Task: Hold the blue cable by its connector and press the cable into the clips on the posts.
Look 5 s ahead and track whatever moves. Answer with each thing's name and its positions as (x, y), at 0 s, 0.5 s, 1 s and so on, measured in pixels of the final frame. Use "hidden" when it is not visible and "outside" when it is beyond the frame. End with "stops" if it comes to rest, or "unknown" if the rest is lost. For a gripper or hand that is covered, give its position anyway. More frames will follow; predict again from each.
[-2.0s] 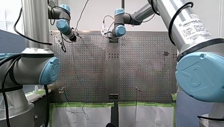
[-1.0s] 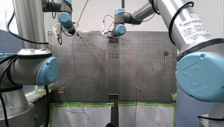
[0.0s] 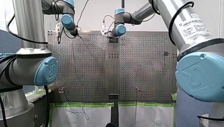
robot's left gripper: (75, 33) (75, 33) (75, 33) (75, 33) (82, 30) (85, 31) (85, 34) (87, 38) stops

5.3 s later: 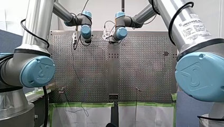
blue cable: (75, 72) (75, 71) (75, 68) (74, 64) (74, 61) (78, 61) (84, 63) (88, 65) (92, 66) (95, 67) (97, 69)
robot's left gripper: (88, 41) (92, 46) (93, 52) (99, 60) (102, 70) (104, 77) (105, 83) (108, 87) (111, 92) (115, 94) (119, 102)
robot's right gripper: (110, 41) (114, 49) (117, 54) (119, 61) (124, 71) (127, 83) (133, 89) (141, 101) (145, 97) (151, 91) (155, 90)

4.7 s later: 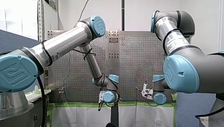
blue cable: (96, 67) (98, 69) (100, 69) (102, 66) (103, 65) (104, 65) stops
robot's left gripper: (117, 97) (120, 104) (125, 99) (131, 93) (133, 89) (134, 89) (134, 88) (135, 91) (136, 92) (133, 91) (131, 88)
robot's right gripper: (153, 93) (155, 88) (156, 90) (155, 90) (154, 88) (157, 87) (156, 91) (158, 90) stops

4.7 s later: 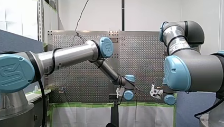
robot's left gripper: (131, 89) (131, 88) (129, 87) (127, 86) (128, 87) (132, 91) (139, 93) (138, 93) (138, 93) (139, 94) (140, 93)

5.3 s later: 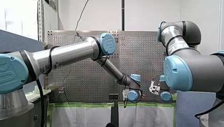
robot's left gripper: (140, 93) (140, 93) (138, 86) (135, 83) (134, 80) (131, 75) (127, 70) (123, 64) (120, 58) (115, 54) (112, 62)
robot's right gripper: (159, 87) (159, 87) (159, 88) (159, 87) (159, 88) (160, 88) (160, 82) (160, 77) (159, 70) (157, 65) (157, 65)

